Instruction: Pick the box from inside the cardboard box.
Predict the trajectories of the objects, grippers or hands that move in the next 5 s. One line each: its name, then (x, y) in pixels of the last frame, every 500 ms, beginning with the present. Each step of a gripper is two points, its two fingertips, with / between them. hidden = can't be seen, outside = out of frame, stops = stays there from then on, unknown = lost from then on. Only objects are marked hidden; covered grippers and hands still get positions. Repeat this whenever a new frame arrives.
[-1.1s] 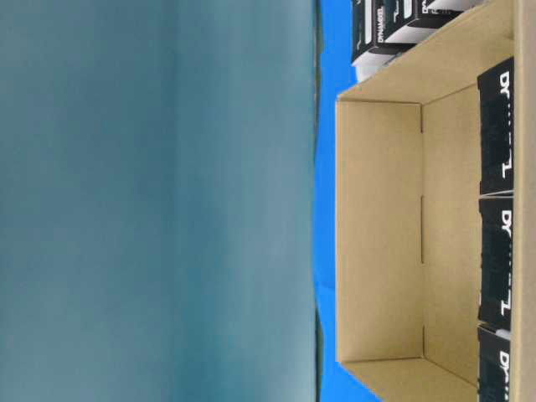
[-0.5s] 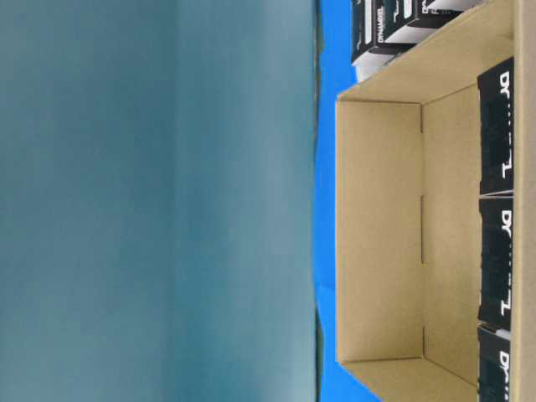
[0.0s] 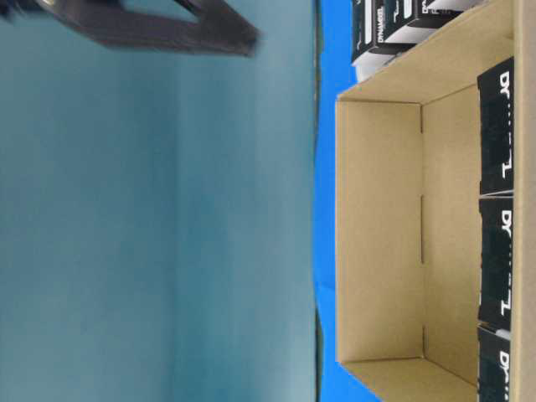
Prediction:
black and white Dynamixel box: (506, 128) (506, 128) (506, 128) (506, 128) (506, 128) (501, 132) (482, 139) (473, 137) (472, 136) (469, 140) (318, 115)
black robot gripper: (259, 36)/(252, 52) (324, 66)/(316, 83) (389, 97)/(381, 114) (454, 126)/(446, 145) (532, 111)/(516, 131) (526, 117)/(510, 135) (484, 136)/(471, 147) (464, 131)/(447, 145) (489, 123)/(443, 151) (518, 124)/(456, 154) (337, 108)/(311, 132)

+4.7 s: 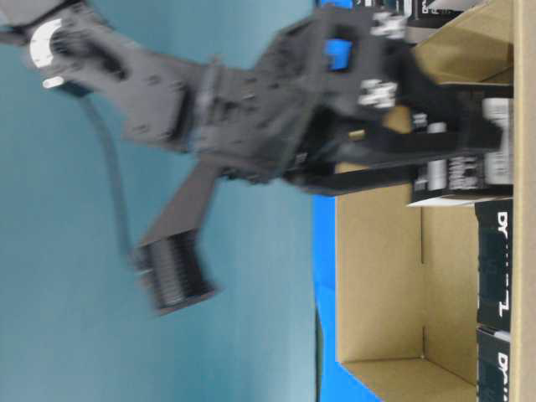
black and white Dynamixel box: (465, 144) (217, 96) hidden hidden hidden hidden hidden hidden hidden hidden hidden
black robot gripper: (501, 137)/(456, 154) (226, 88)/(211, 117) outside outside outside outside outside outside outside outside outside

